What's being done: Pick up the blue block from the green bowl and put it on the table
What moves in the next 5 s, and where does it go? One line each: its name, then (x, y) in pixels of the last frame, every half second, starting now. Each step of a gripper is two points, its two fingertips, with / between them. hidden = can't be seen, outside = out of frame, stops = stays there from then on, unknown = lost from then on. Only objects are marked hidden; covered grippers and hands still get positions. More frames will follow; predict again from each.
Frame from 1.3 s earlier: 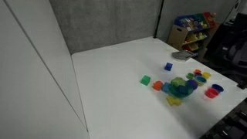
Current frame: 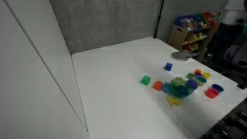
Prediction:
dark blue block: (183, 90) (183, 90) (183, 90) (183, 90) (182, 90) (182, 90) (179, 88) (173, 86) (162, 96) (154, 93) (148, 91)
gripper: (222, 54)/(211, 60) (209, 63)/(198, 67) (201, 73)/(190, 76) (195, 83)/(184, 85) (189, 86)/(178, 87) (186, 89)/(177, 90) (183, 85)/(176, 86) (179, 81)/(171, 81) (174, 82)/(163, 84) (179, 75)/(168, 79) (194, 61)/(183, 66)

